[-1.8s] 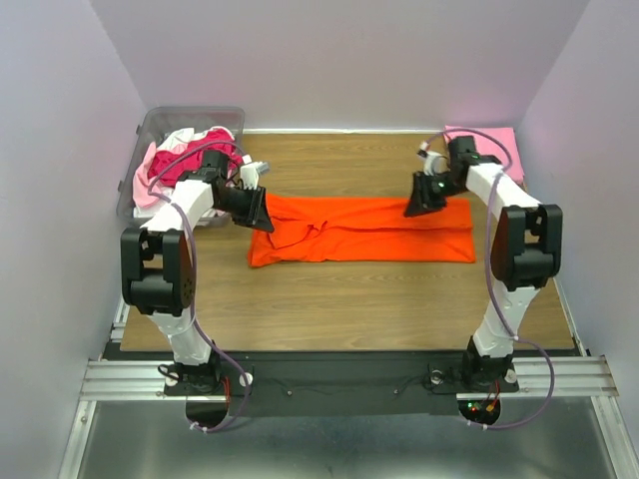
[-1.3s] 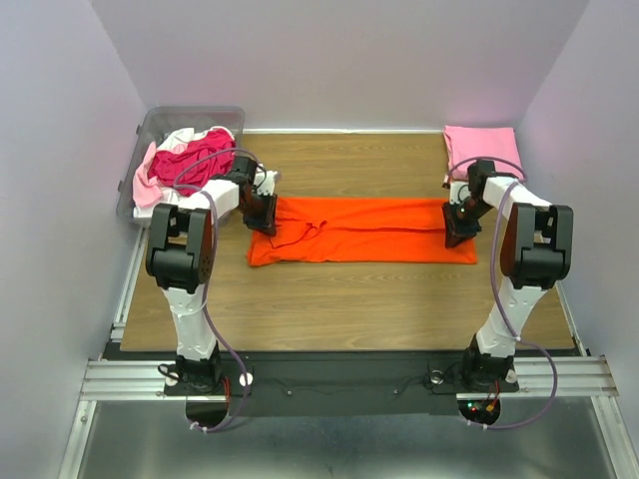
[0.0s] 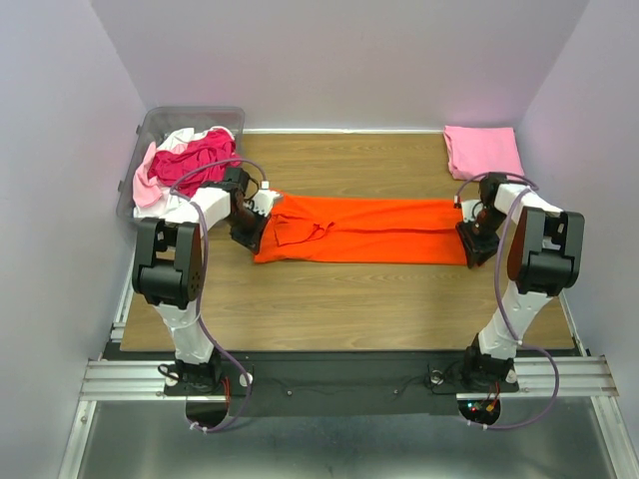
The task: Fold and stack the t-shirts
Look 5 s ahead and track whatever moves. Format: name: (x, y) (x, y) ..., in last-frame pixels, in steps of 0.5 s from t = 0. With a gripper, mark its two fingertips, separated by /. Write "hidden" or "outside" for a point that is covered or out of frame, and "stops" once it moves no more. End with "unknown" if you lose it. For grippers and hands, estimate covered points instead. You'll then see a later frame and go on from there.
orange t-shirt: (367, 231) (367, 232) (367, 233) (369, 233) (378, 229) (378, 231) (372, 239) (348, 237) (346, 237) (338, 239) (338, 237)
robot's left gripper: (258, 252)/(258, 252) (252, 249)/(252, 249) (266, 228)/(271, 231) (277, 230)/(282, 232) (289, 167)/(300, 173) (321, 191)/(326, 192) (311, 187)/(313, 188) (304, 176)/(311, 179) (313, 191)/(319, 193) (321, 185)/(326, 187) (318, 178)/(327, 181)
robot's right gripper: (472, 267)/(480, 265) (475, 271)/(483, 268) (463, 235)/(471, 233) (466, 251)/(471, 249) (443, 255)/(448, 251) (444, 267)/(447, 266) (408, 291)/(411, 289) (357, 275)/(361, 272) (368, 294)/(370, 293) (347, 297)/(351, 296) (349, 199)/(353, 198)

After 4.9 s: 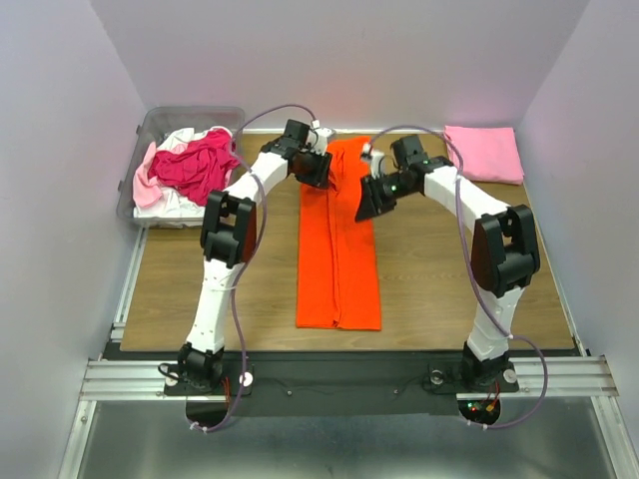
orange t-shirt: (338, 237) (337, 235) (332, 229) (335, 219) (337, 217) (337, 217) (337, 217) (337, 217) (337, 217) (337, 221) (338, 210)
robot's left gripper: (319, 183)/(328, 187) (319, 187)/(326, 189) (315, 192)/(321, 193) (315, 183)/(323, 184) (292, 148)/(308, 163) (287, 216)/(295, 242) (305, 289)/(302, 308) (306, 293)/(303, 306) (307, 297)/(307, 297) (309, 301)/(309, 301) (314, 259)/(314, 259)
robot's right gripper: (354, 221)/(358, 220) (346, 215)/(350, 215) (345, 206)/(349, 206) (348, 194)/(354, 194) (353, 190)/(371, 176) (377, 262)/(384, 235) (372, 311)/(370, 292) (367, 304)/(365, 292) (367, 299)/(367, 299) (371, 300)/(371, 300) (371, 262)/(371, 262)

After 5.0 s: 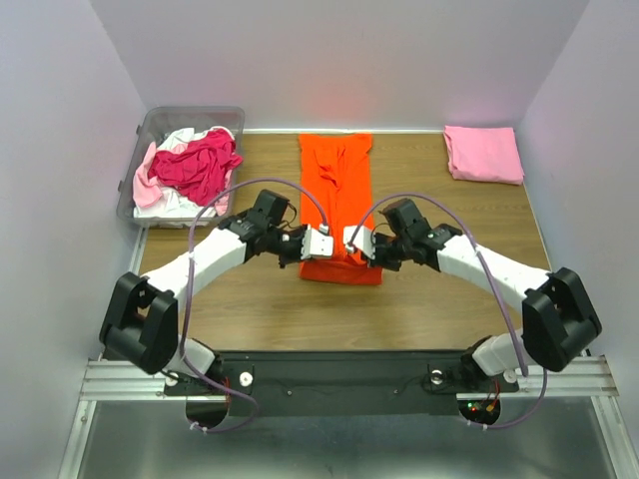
orange t-shirt: (338, 210) (338, 200) (337, 195) (336, 194) (336, 194) (336, 191) (336, 186) (336, 197) (338, 246) (339, 259) (339, 260)
robot's left gripper: (314, 258)/(314, 258) (313, 213)/(313, 213) (309, 191)/(309, 191) (300, 175)/(304, 194) (306, 225)/(307, 244) (307, 240)/(307, 257) (307, 246)/(307, 246) (308, 230)/(308, 230) (303, 283)/(303, 283) (308, 244)/(308, 244) (316, 217)/(316, 217)
robot's right gripper: (371, 261)/(371, 261) (366, 225)/(366, 225) (361, 198)/(361, 198) (366, 204)/(369, 187) (367, 243)/(367, 231) (364, 256)/(364, 245) (365, 244)/(365, 244) (369, 228)/(369, 228) (375, 278)/(375, 278) (377, 252)/(377, 252) (374, 230)/(374, 230)

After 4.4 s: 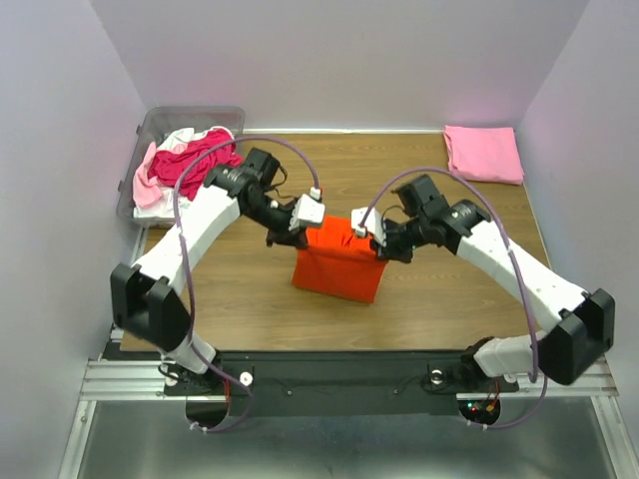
orange t-shirt: (339, 258) (339, 260) (339, 261) (338, 269) (334, 264) (334, 263) (336, 255) (337, 240) stops
robot's left gripper: (307, 248)/(307, 248) (316, 216)/(316, 216) (309, 245)/(309, 245) (306, 239)/(306, 239) (296, 228)/(300, 240) (303, 211)/(307, 219) (306, 230)/(311, 231) (307, 213)/(312, 216) (309, 236)/(313, 234) (337, 239)/(339, 240) (321, 269)/(323, 269)
robot's right gripper: (376, 257)/(376, 257) (374, 229)/(374, 229) (373, 240)/(373, 240) (367, 234)/(367, 234) (361, 231)/(363, 223) (359, 216)/(362, 213) (356, 230)/(358, 230) (354, 208)/(359, 207) (353, 241)/(357, 242) (350, 243)/(352, 244) (357, 267)/(359, 268)

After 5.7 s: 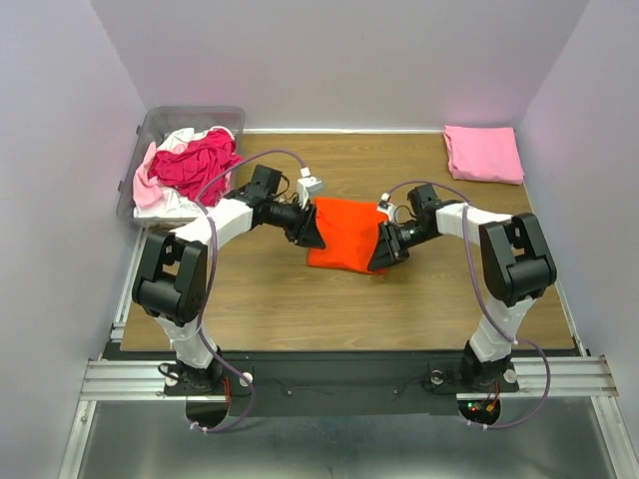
orange t-shirt: (348, 235) (350, 233) (350, 232) (350, 232) (351, 231) (352, 229) (355, 229) (371, 219) (395, 204) (423, 167) (440, 153)
robot's left gripper: (323, 243)/(326, 246) (344, 238)/(349, 252) (367, 246)/(369, 264) (381, 262)/(380, 276) (384, 258)/(384, 258) (386, 249)/(386, 249) (389, 245)/(389, 245) (386, 232)/(387, 237) (326, 189)/(341, 210) (310, 204)/(327, 226) (306, 203)/(324, 225)
robot's right gripper: (367, 268)/(370, 269) (373, 264)/(378, 266) (397, 239)/(412, 246) (398, 242)/(414, 254) (393, 245)/(408, 260) (377, 229)/(387, 244) (375, 212)/(382, 223) (376, 210)/(376, 210) (405, 177)/(405, 177) (431, 138)/(431, 138) (452, 111)/(452, 111)

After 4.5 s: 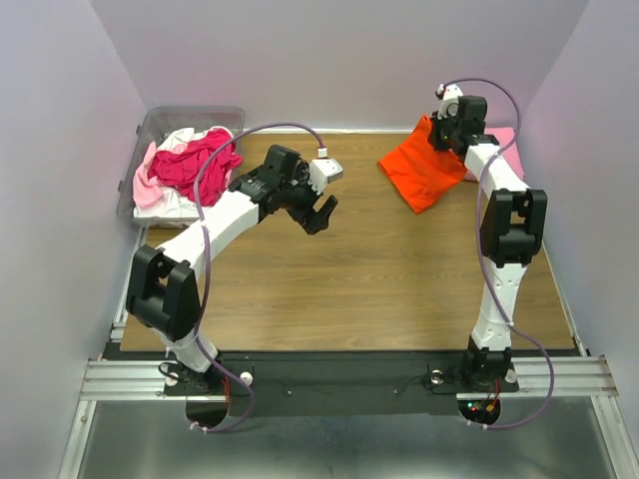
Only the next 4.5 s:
orange t-shirt: (423, 167) (440, 153) (457, 139) (466, 137) (475, 140) (482, 148) (485, 153) stops
robot's left gripper: (310, 204)/(327, 226) (306, 203)/(324, 225) (305, 204)/(324, 226) (305, 205)/(324, 227) (305, 208)/(323, 230) (305, 208)/(323, 230) (303, 211)/(320, 233) (300, 203)/(319, 224) (293, 179)/(317, 197) (265, 210)/(291, 224)
robot's right gripper: (431, 138)/(431, 138) (452, 111)/(452, 111) (463, 109)/(463, 109) (476, 97)/(476, 97) (487, 112)/(487, 112) (502, 122)/(502, 122) (497, 135)/(517, 129) (491, 122)/(523, 117) (477, 118)/(505, 119) (452, 218)/(479, 217)

